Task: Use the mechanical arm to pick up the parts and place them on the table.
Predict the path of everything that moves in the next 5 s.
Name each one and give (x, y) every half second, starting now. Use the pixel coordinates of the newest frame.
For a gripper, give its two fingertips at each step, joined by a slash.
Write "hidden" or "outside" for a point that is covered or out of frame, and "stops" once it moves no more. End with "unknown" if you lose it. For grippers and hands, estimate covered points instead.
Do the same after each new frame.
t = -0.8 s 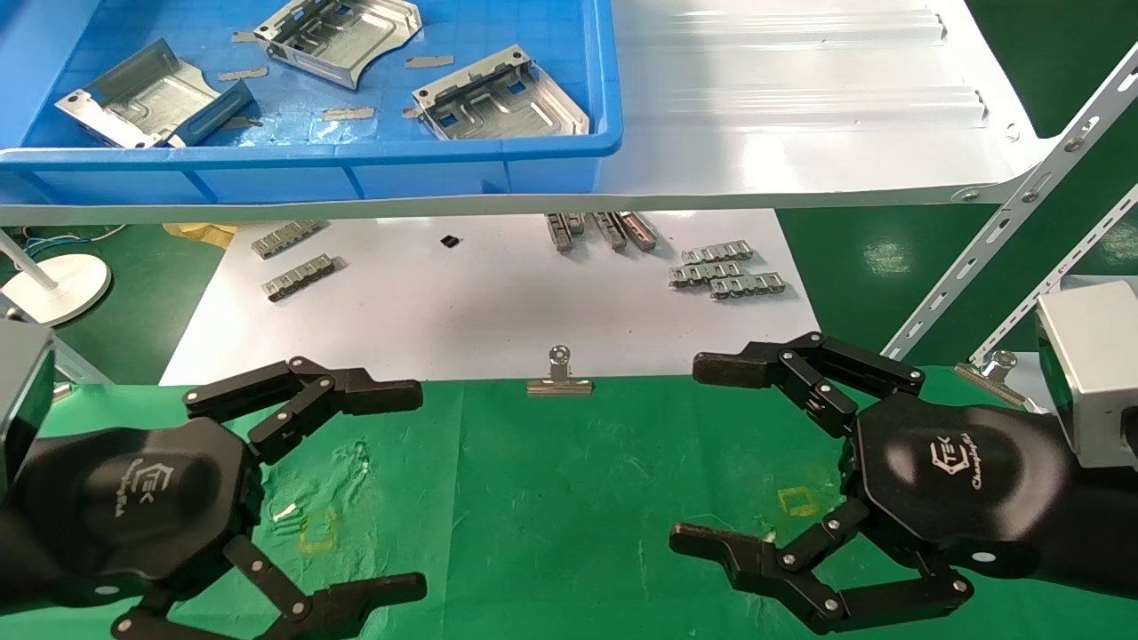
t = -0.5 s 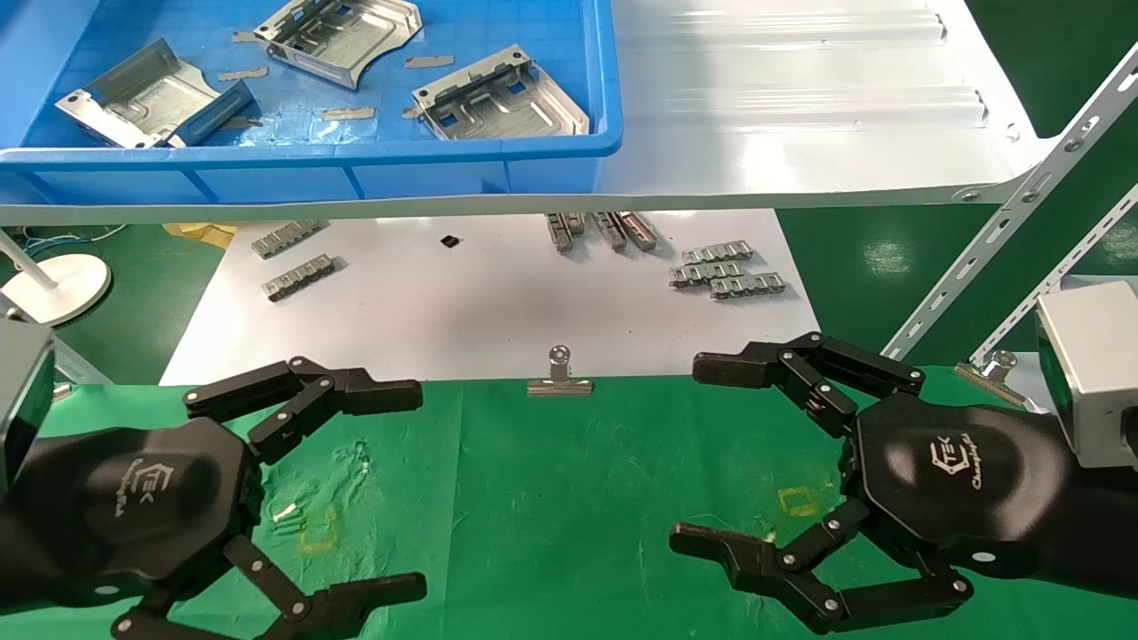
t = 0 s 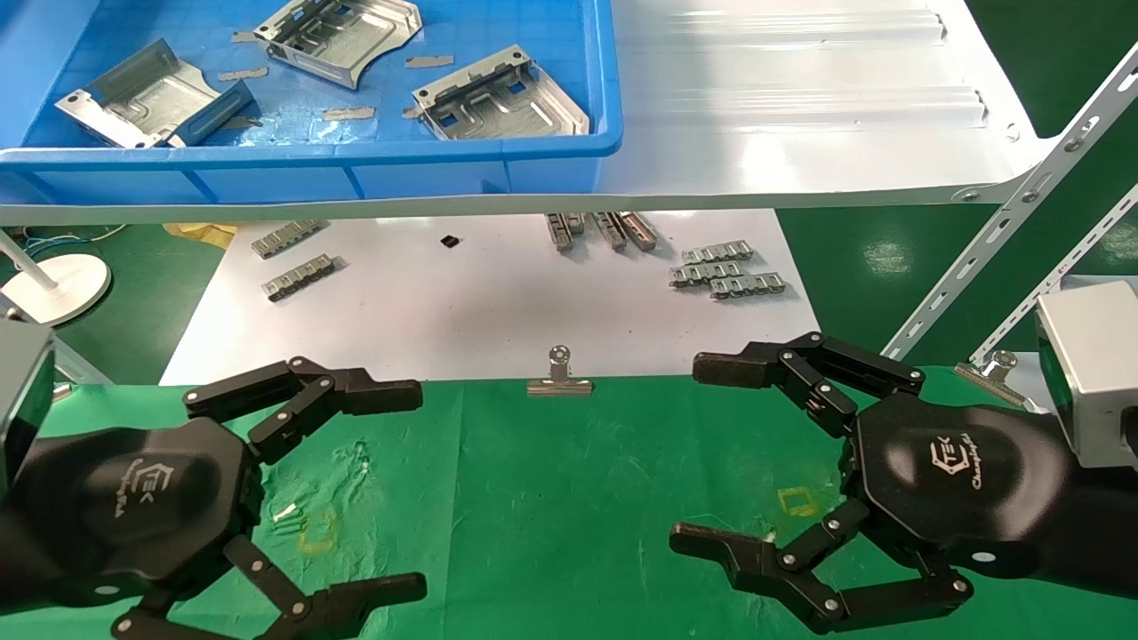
robot's left gripper: (416, 560)/(413, 406) (416, 560)/(413, 406) (416, 560)/(413, 406) (416, 560)/(413, 406) (416, 560)/(413, 406) (416, 560)/(413, 406) (407, 369)/(388, 238) outside outside (321, 8)/outside (300, 1)/outside
robot's right gripper: (682, 535)/(694, 361) (682, 535)/(694, 361) (682, 534)/(694, 361) (674, 521)/(686, 368) (658, 483)/(667, 392) (653, 448)/(656, 421) (653, 439)/(654, 430) stops

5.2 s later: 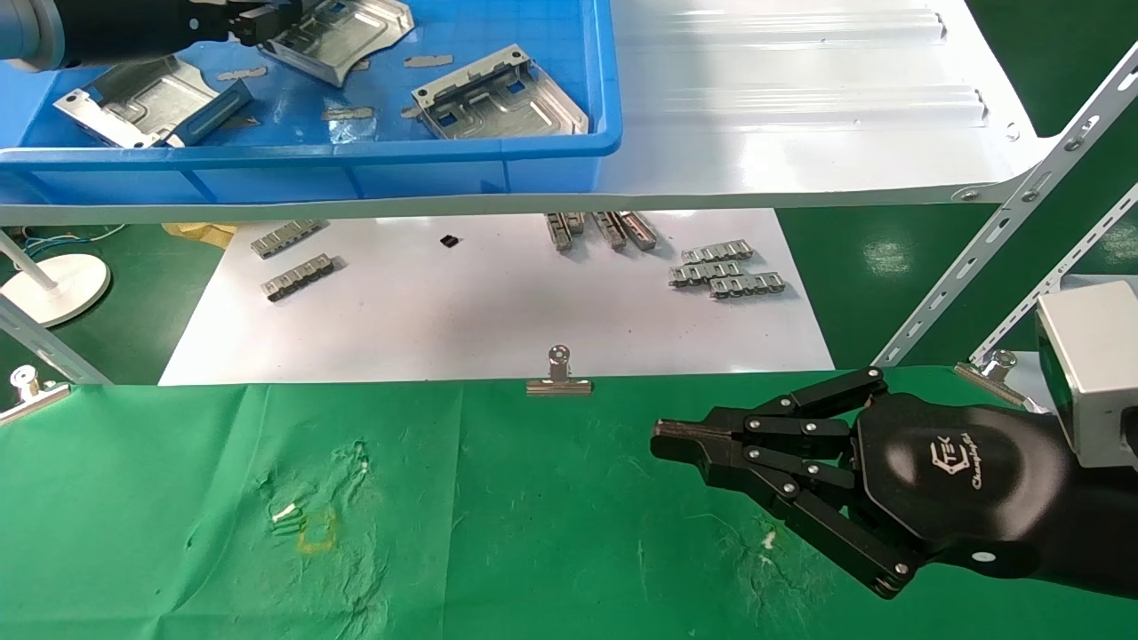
stamped metal bracket: (331, 30) (343, 5) (425, 30) (370, 210) (299, 519) (312, 533) (322, 544) stops
robot's left gripper: outside outside outside (314, 173)/(310, 157) (293, 444)/(295, 431) (299, 491)/(301, 477) (300, 457)/(299, 429) (297, 442)/(284, 386) (325, 449)/(309, 372) (365, 452)/(349, 363) (393, 469)/(380, 365)
robot's right gripper: (653, 438)/(654, 430) (653, 442)/(655, 426) (655, 469)/(662, 403) (669, 511)/(680, 374) (681, 532)/(693, 363) stops

